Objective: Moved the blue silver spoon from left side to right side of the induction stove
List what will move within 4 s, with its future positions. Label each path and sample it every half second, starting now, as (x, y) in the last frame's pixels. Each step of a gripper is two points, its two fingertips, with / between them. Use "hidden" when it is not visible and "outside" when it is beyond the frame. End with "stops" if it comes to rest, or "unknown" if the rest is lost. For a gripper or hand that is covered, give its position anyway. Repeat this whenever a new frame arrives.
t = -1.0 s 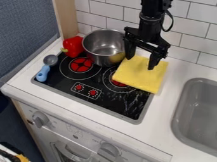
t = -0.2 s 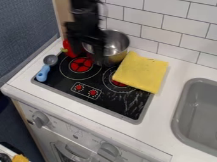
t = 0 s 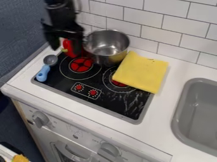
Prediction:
blue-handled silver spoon: (46, 68) (46, 68) (46, 68) (46, 68) (46, 68) (46, 68) (50, 64) (70, 61) (102, 83)
black robot gripper: (55, 49)/(77, 55) (32, 55)/(52, 58) (30, 62)/(51, 65) (33, 63)/(49, 66) (35, 68)/(49, 71) (38, 73)/(49, 75) (43, 69)/(54, 72) (63, 67)/(75, 71) (94, 87)/(106, 93)

